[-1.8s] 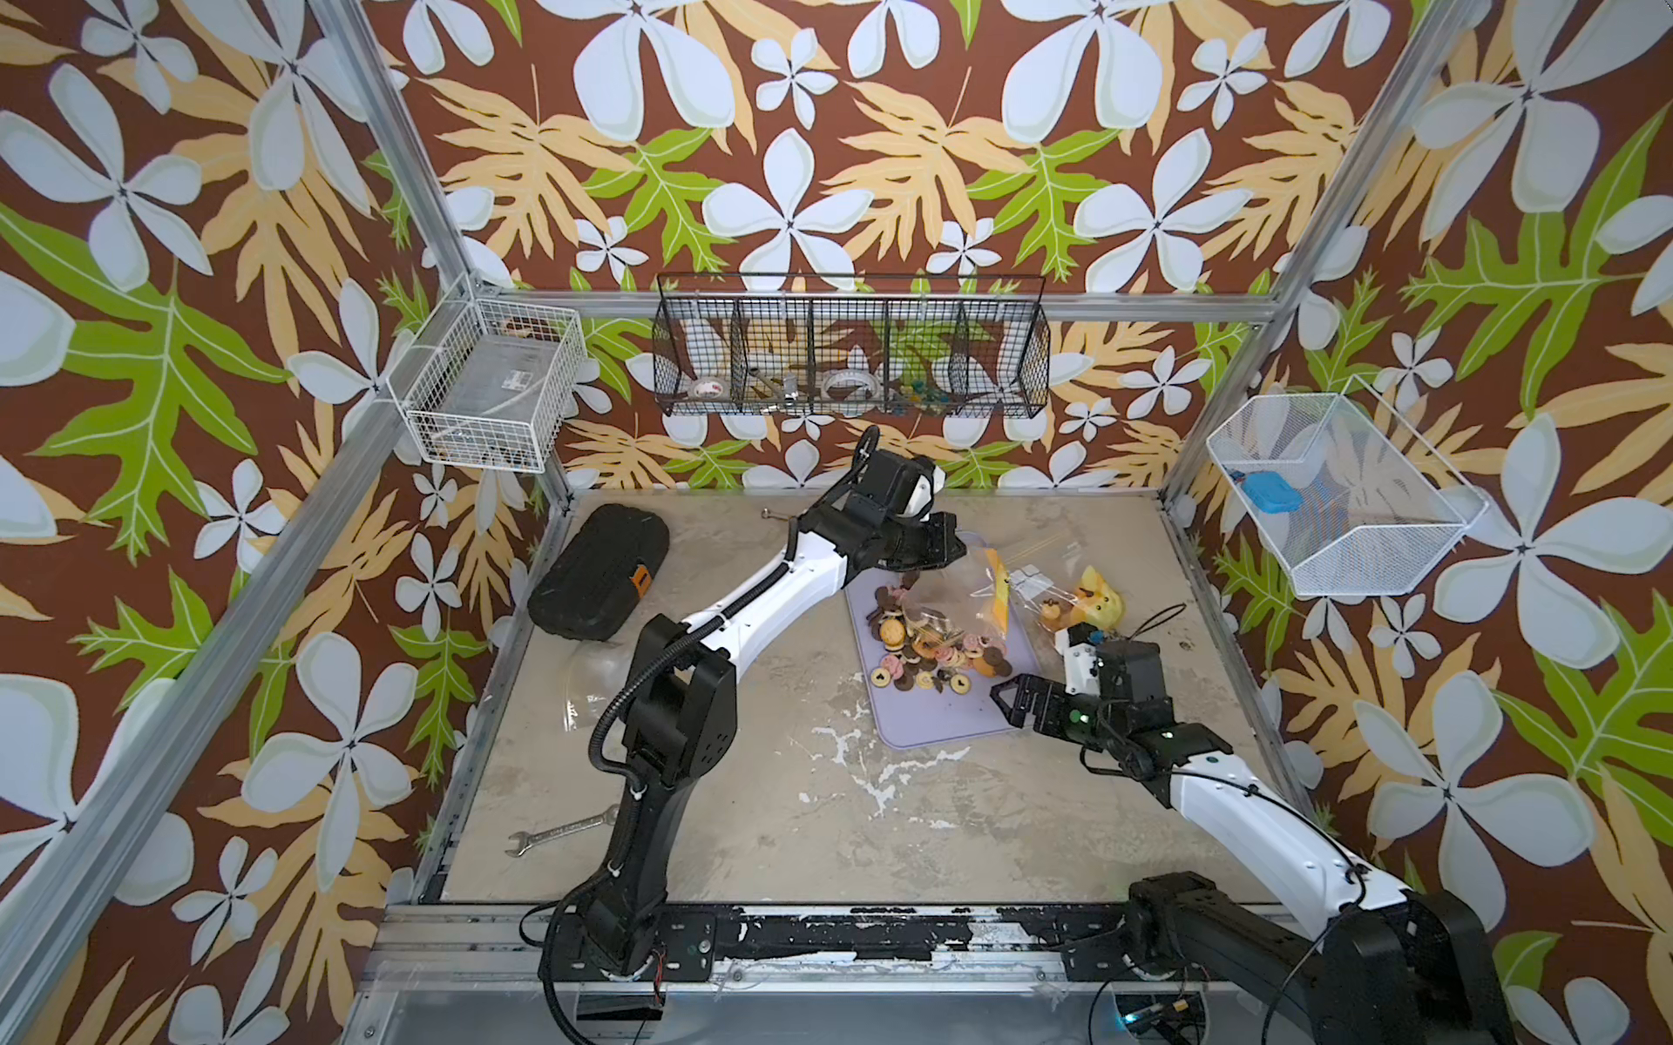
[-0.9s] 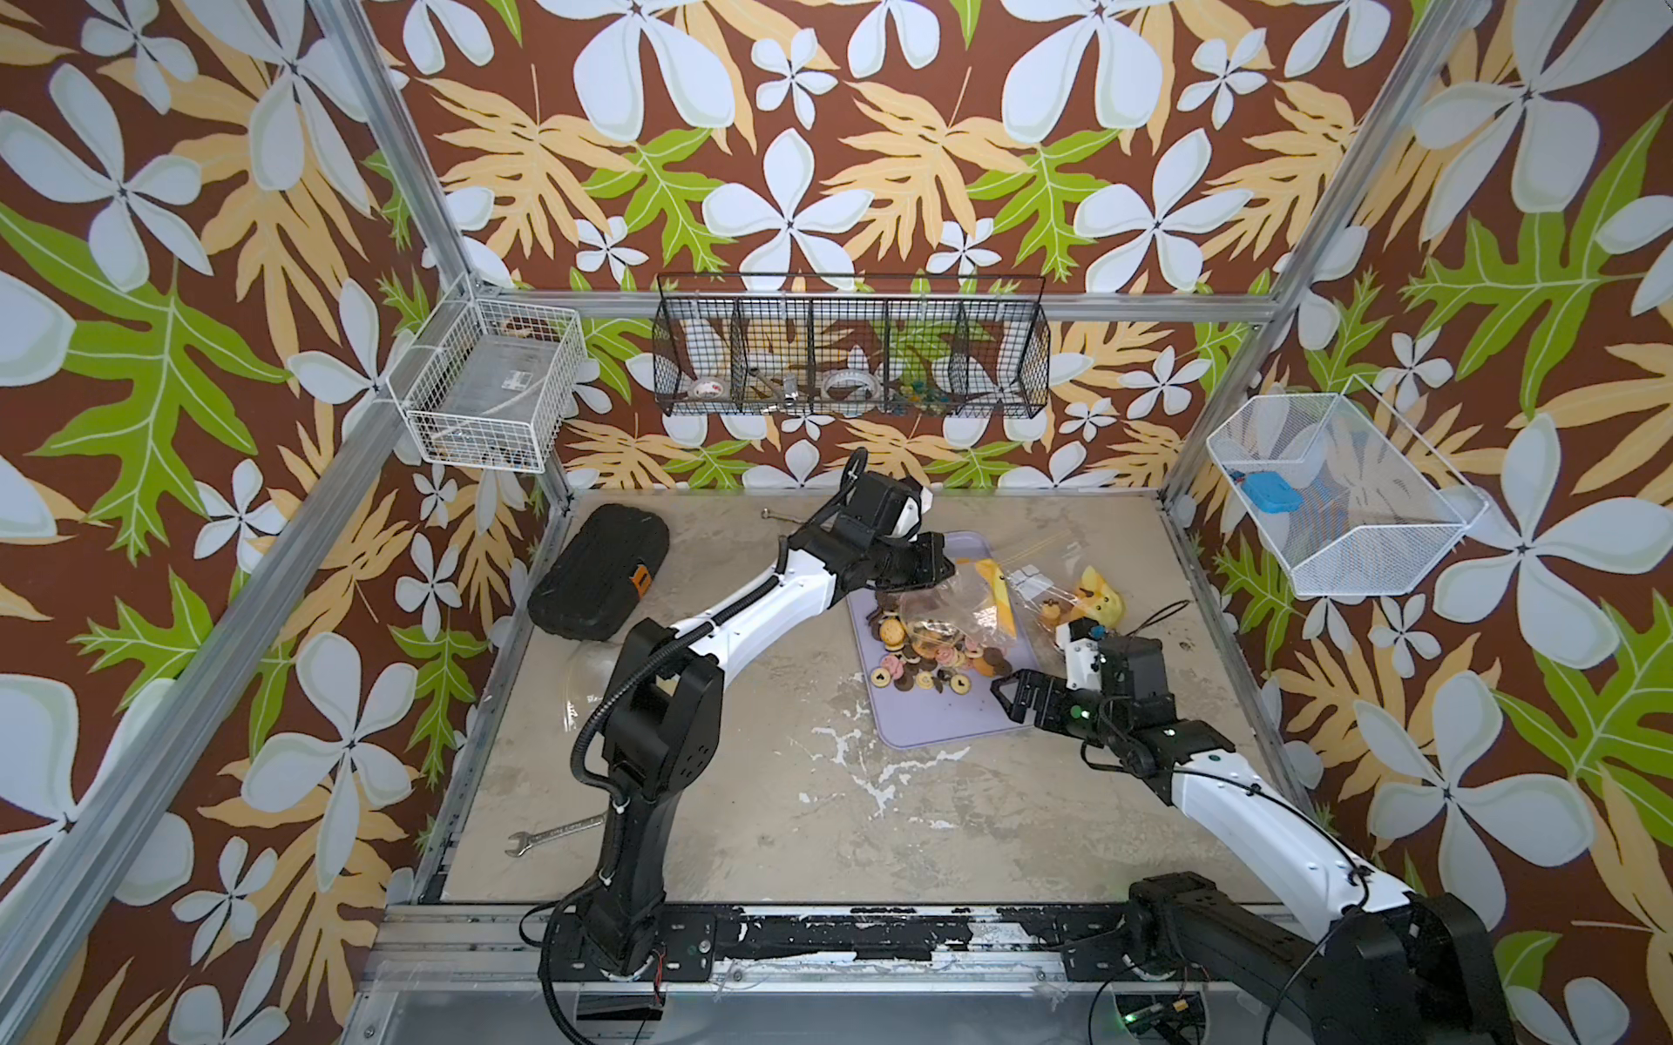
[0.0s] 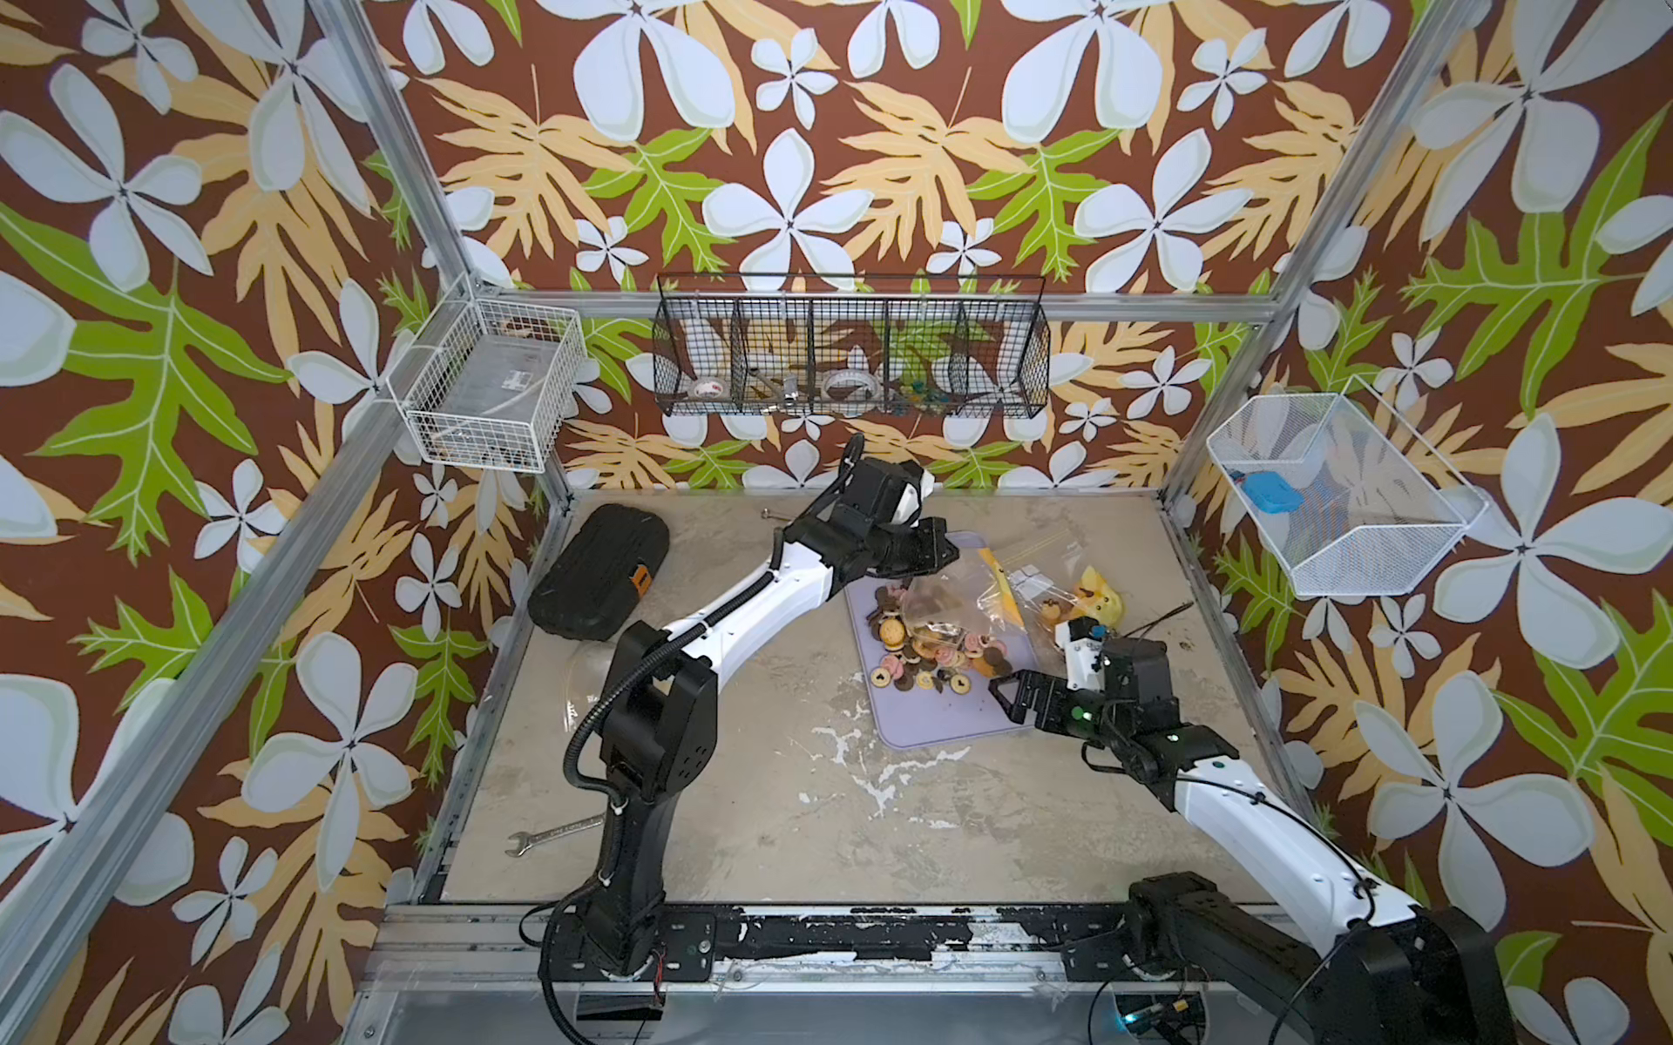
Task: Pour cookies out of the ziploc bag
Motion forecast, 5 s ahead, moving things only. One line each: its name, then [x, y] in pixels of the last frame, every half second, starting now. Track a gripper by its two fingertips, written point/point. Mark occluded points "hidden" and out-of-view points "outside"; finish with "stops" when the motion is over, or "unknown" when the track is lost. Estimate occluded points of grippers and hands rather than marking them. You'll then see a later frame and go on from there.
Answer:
clear ziploc bag with yellow print: [965, 593] [965, 593] [962, 586] [932, 567] [921, 570] [870, 546] [711, 575] [742, 556] [759, 622] [779, 713] [779, 739]
robot's left gripper: [958, 554]/[959, 554] [962, 545]/[963, 545] [948, 572]/[949, 572] [898, 513]/[899, 513] [926, 540]/[927, 540] [812, 524]/[813, 523] [690, 560]/[691, 559] [702, 526]/[703, 525] [649, 618]/[678, 588] [672, 646]/[707, 612] [792, 630]/[832, 610]
robot's right gripper: [991, 685]/[1038, 697] [989, 684]/[1036, 696] [989, 685]/[1036, 696] [986, 682]/[1033, 693] [987, 680]/[1033, 691] [985, 674]/[1032, 685] [982, 668]/[1028, 678] [982, 673]/[1028, 684] [981, 674]/[1027, 685] [986, 655]/[1034, 665] [1057, 617]/[1113, 641]

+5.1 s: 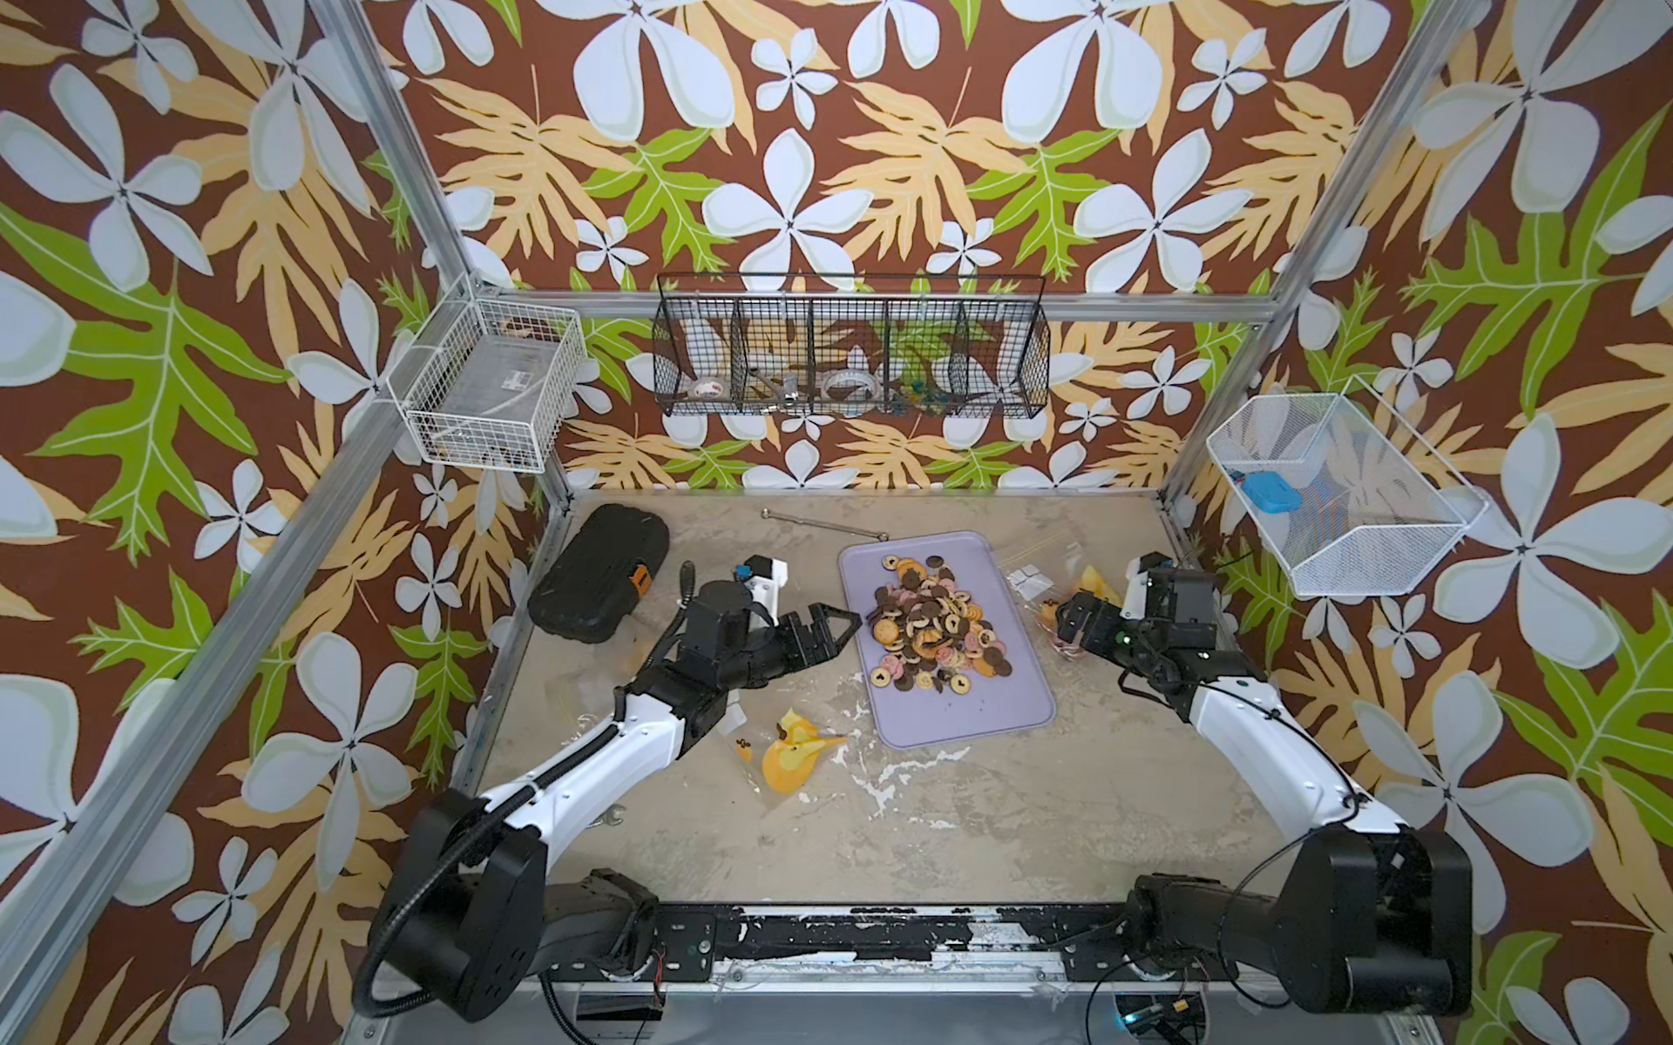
ziploc bag with pink and brown cookies: [1064, 598] [1067, 611] [1059, 609] [1059, 611] [1066, 622] [1074, 636] [1074, 645] stops
robot's left gripper: [816, 638]/[857, 620] [838, 681]/[877, 665] [812, 669]/[843, 646] [809, 666]/[838, 643] [808, 667]/[837, 643] [808, 664]/[837, 641] [816, 659]/[850, 641] [820, 652]/[856, 636] [856, 638]/[893, 623] [936, 613]/[971, 594] [951, 616]/[981, 596]
robot's right gripper: [1059, 610]/[1115, 635] [1003, 562]/[1064, 573] [975, 560]/[1031, 551] [1007, 573]/[1037, 567] [1029, 589]/[1032, 589] [1046, 642]/[1048, 642] [1013, 617]/[1069, 619] [994, 625]/[1031, 626] [1027, 639]/[1034, 641] [1026, 646]/[1027, 647] [1005, 625]/[1006, 625]

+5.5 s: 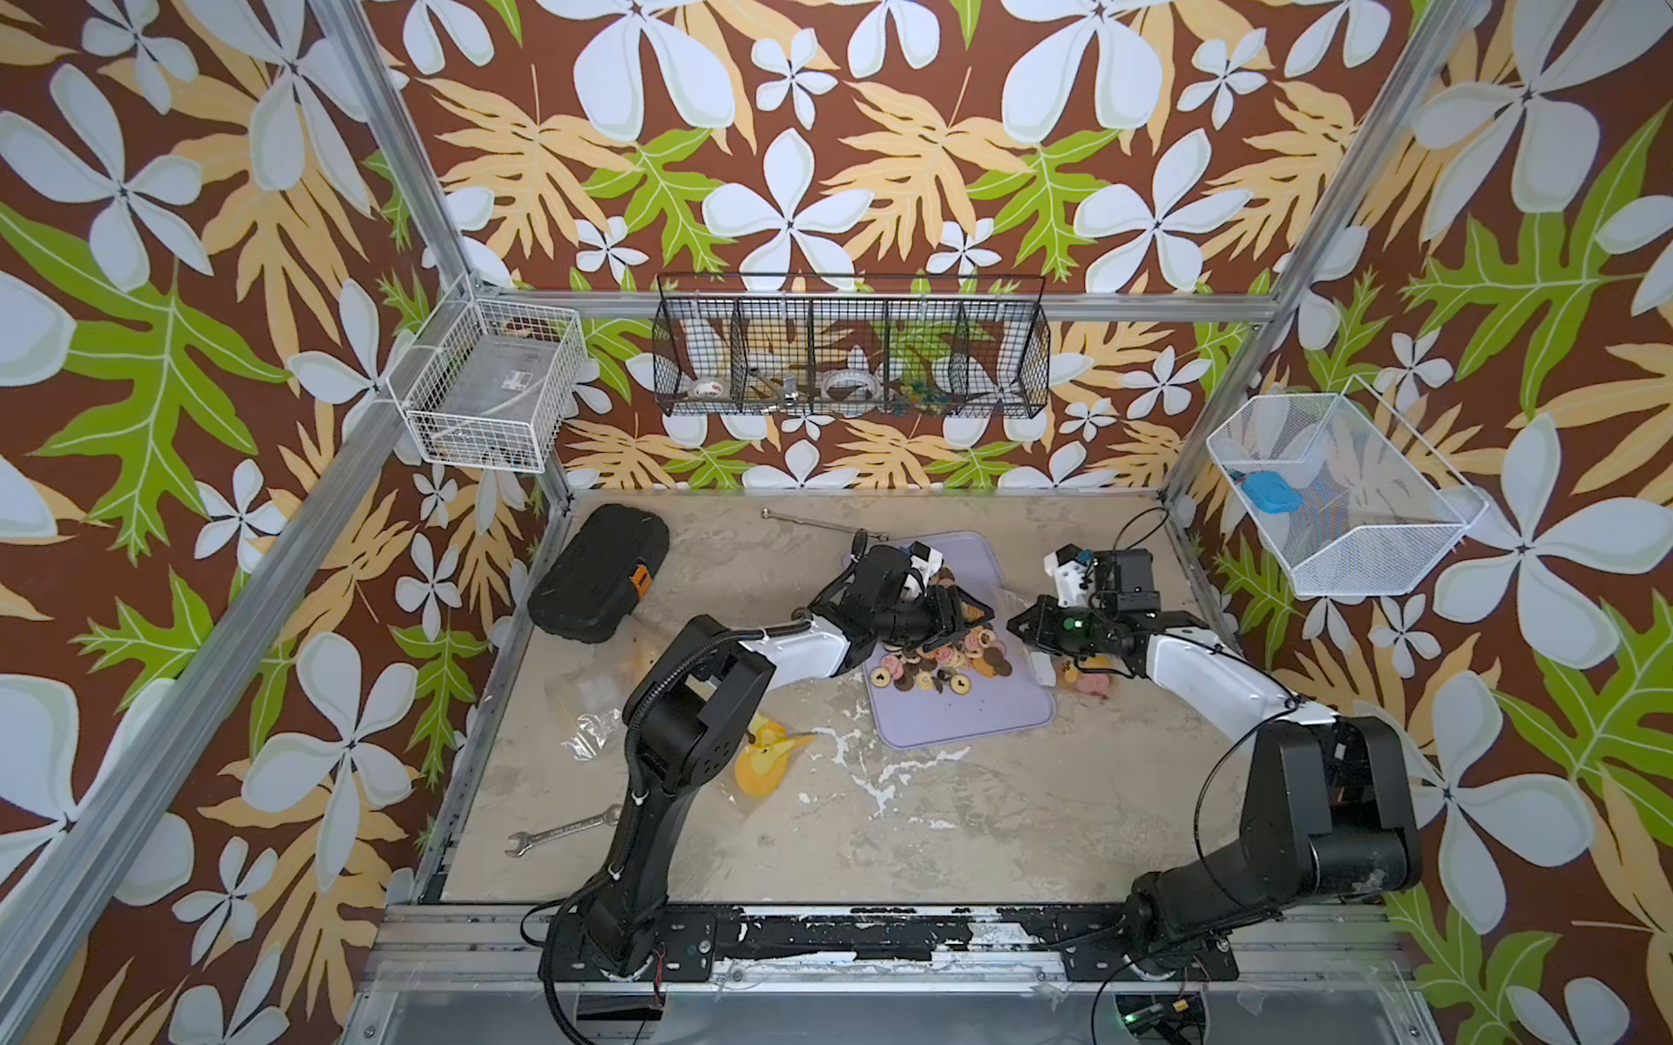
robot's left gripper: [971, 628]/[994, 614] [977, 632]/[999, 618] [975, 634]/[998, 622] [952, 630]/[971, 618] [957, 625]/[970, 618] [973, 634]/[984, 629] [969, 646]/[981, 642] [981, 647]/[992, 643] stops

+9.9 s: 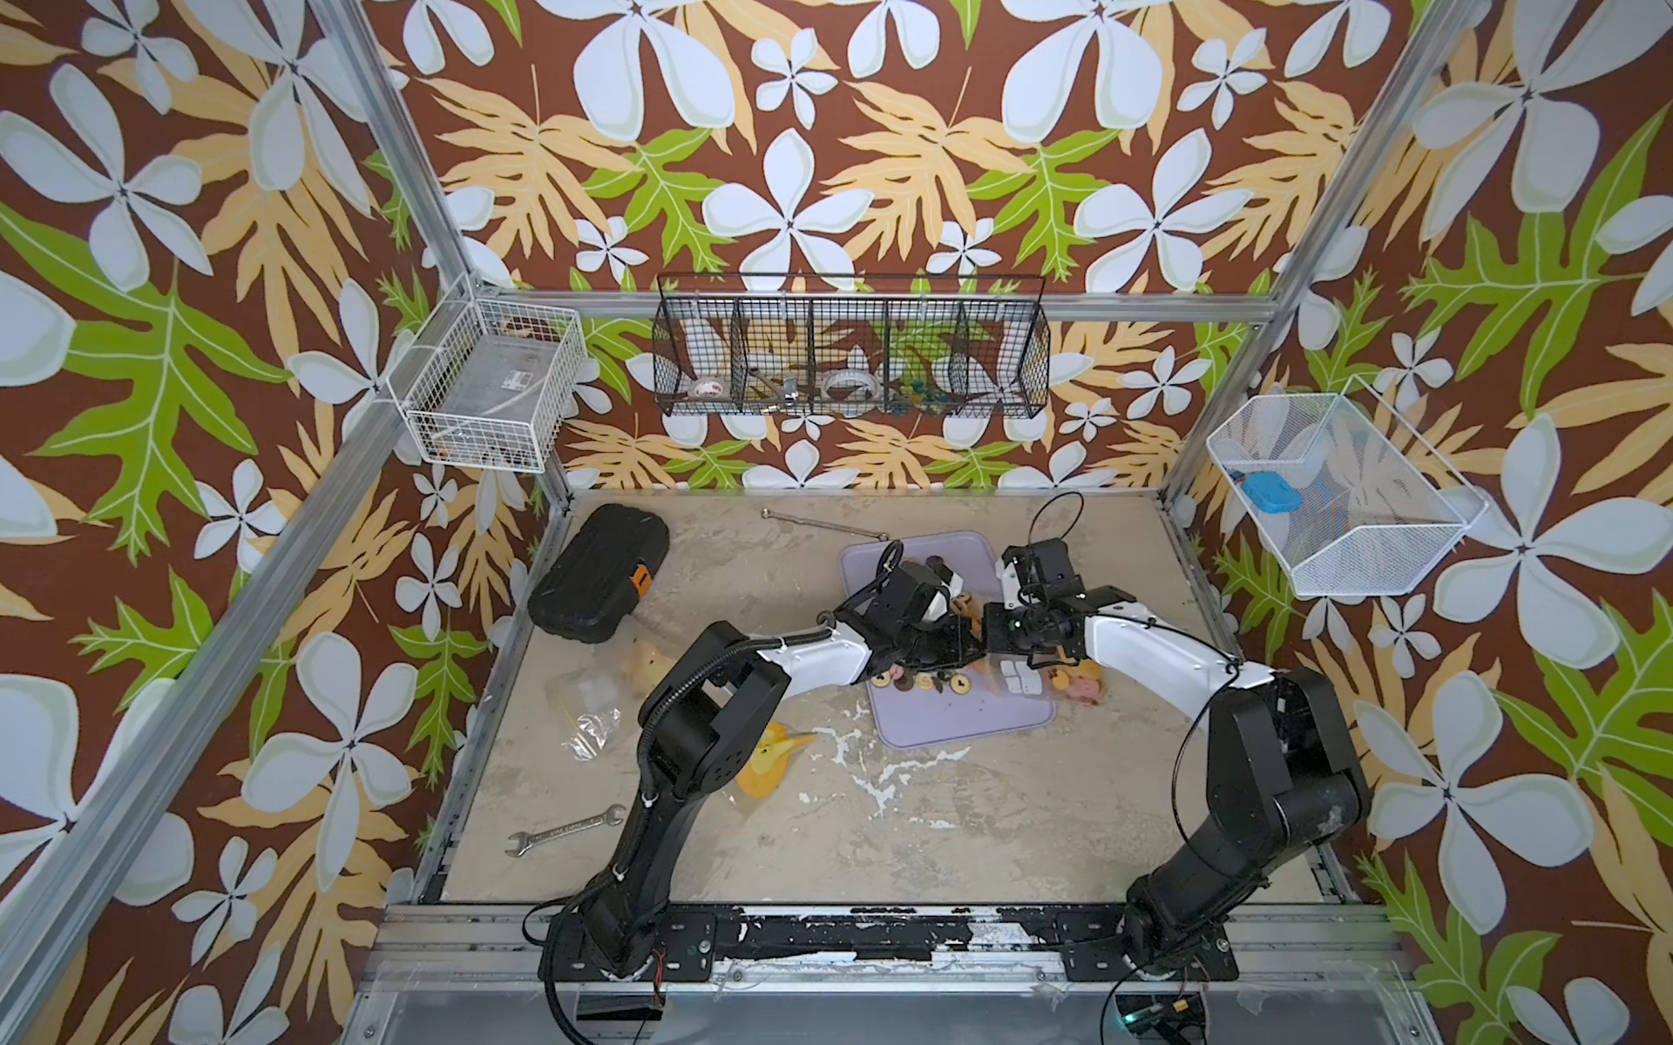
robot's left gripper: [984, 651]/[985, 651] [986, 650]/[987, 650] [986, 646]/[987, 646] [976, 646]/[977, 645] [973, 646]/[975, 646] [966, 658]/[974, 655] [971, 684]/[987, 681] [985, 692]/[999, 690] [980, 696]/[995, 694] [987, 694]/[1002, 692] [996, 693]/[1008, 690]
robot's right gripper: [987, 635]/[992, 635] [994, 634]/[996, 634] [1006, 635]/[1008, 635] [1058, 618]/[1060, 618] [1014, 638]/[1015, 638] [996, 648]/[1004, 649] stops

